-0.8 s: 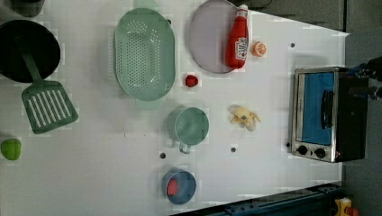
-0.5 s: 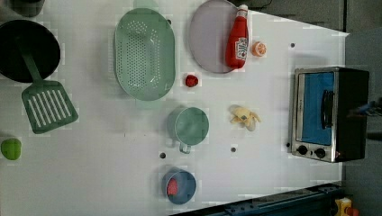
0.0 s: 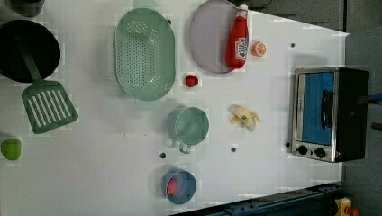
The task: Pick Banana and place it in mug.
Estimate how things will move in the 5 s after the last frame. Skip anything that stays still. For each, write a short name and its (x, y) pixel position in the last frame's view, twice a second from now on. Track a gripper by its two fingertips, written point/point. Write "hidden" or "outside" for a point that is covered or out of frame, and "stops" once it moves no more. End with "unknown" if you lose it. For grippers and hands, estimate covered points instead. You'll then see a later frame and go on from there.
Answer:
peeled yellow toy banana: (245, 118) (245, 118) (245, 118) (245, 118) (245, 119) (248, 116) (274, 113) (318, 112) (299, 122) (250, 130) (216, 126)
black robot gripper: (359, 100)/(372, 125) (303, 113)/(306, 126) (260, 121)/(254, 123) (249, 117)/(245, 118) (239, 120)/(235, 122) (244, 118)/(241, 120) (269, 115)/(267, 117) (310, 115)/(310, 118) (292, 125)/(290, 128) (245, 132)/(242, 135) (214, 129)/(210, 132)

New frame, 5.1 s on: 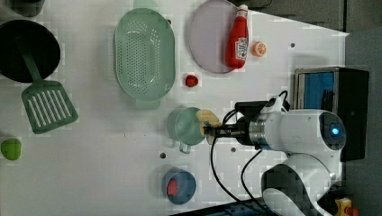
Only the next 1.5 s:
peeled yellow toy banana: (209, 125) (201, 124) (191, 125) (191, 125)
black robot gripper: (207, 128)/(204, 131) (200, 126)/(196, 129) (204, 131)/(201, 136) (294, 107)/(308, 119)

